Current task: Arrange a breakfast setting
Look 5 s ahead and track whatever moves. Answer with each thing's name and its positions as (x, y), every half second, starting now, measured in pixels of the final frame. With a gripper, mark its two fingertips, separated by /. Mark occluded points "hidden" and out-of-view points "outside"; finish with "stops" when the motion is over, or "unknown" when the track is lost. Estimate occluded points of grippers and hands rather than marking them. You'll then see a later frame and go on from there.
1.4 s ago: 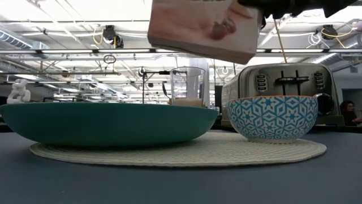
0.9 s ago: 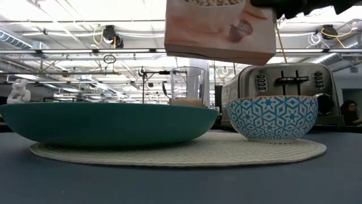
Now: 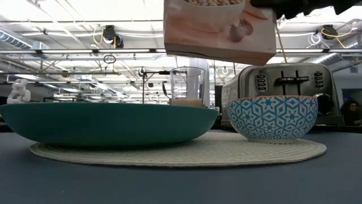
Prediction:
pink strawberry yogurt cereal box: (220, 9) (219, 9) (219, 9) (218, 10) (217, 10) (216, 10) (214, 9) (209, 4) (204, 0) (195, 0) (182, 0)
robot's right gripper: (249, 2)/(242, 13) (249, 1)/(242, 14) (249, 1)/(242, 14) (249, 1)/(241, 14) (249, 1)/(242, 14) outside/(239, 14) outside/(242, 13) outside/(247, 5) outside/(247, 5) outside/(248, 8) outside

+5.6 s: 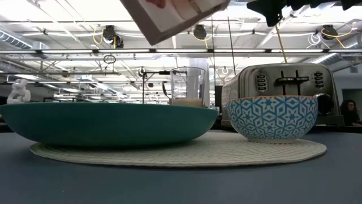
pink strawberry yogurt cereal box: (170, 0) (133, 13) (125, 42) (124, 58) (121, 72) (119, 77) (118, 79) (117, 80) (116, 80) (114, 79) (112, 84)
robot's left gripper: outside outside (123, 23)/(123, 23) (118, 44)/(118, 44) (116, 58)/(116, 58) (113, 66)/(113, 66) (114, 75)/(114, 75) (114, 77)/(114, 77) (113, 77)/(113, 77) (106, 80)/(106, 80) (100, 96)/(100, 95)

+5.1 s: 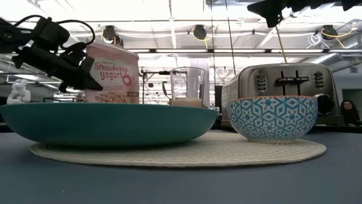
robot's left gripper: (100, 95)/(100, 95) (99, 93)/(101, 93) (91, 98)/(96, 96) (84, 99)/(89, 97) (85, 92)/(90, 90) (77, 101)/(84, 96) (79, 97)/(85, 91) (86, 75)/(89, 66) (99, 41)/(96, 30) (108, 45)/(106, 35) (111, 46)/(109, 37)
robot's right gripper: outside/(248, 7) outside/(248, 7) outside/(248, 8) outside/(248, 8) outside/(248, 8) outside/(248, 8) outside/(248, 8) outside/(248, 8) outside outside (241, 2)/(250, 8)

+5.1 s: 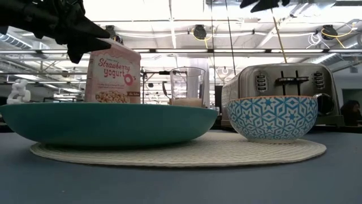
brown bagel: hidden hidden hidden hidden hidden hidden hidden hidden hidden (256, 72) (257, 60)
robot's right gripper: (240, 7)/(250, 12) (239, 27)/(251, 28) (243, 58)/(254, 57) (247, 71)/(257, 70) (251, 72)/(259, 72) (252, 72)/(257, 73) (252, 72)/(256, 73) (253, 72)/(256, 72) (253, 70)/(256, 71) (253, 62)/(256, 63) (254, 50)/(258, 51)

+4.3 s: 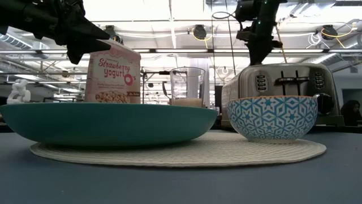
brown bagel: (255, 76) (257, 65) (259, 53) (241, 38) (227, 22) (203, 8) (175, 0) (148, 2) (139, 70) (127, 81) (115, 91)
robot's right gripper: (253, 66)/(257, 66) (253, 55)/(256, 56) (255, 42)/(258, 43) (242, 25)/(244, 28) (231, 8)/(231, 12) outside outside outside (152, 44)/(151, 47) (141, 59)/(139, 59) (124, 67)/(122, 66)

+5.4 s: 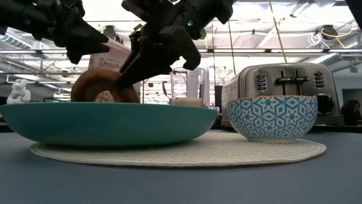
robot's right gripper: (123, 83)/(121, 81) (118, 78)/(118, 78) (118, 78)/(118, 78) (119, 79)/(118, 78) (120, 79)/(118, 79) (168, 49)/(161, 57) (186, 2)/(188, 26) (193, 7)/(192, 30) outside/(213, 28) outside/(299, 26) outside

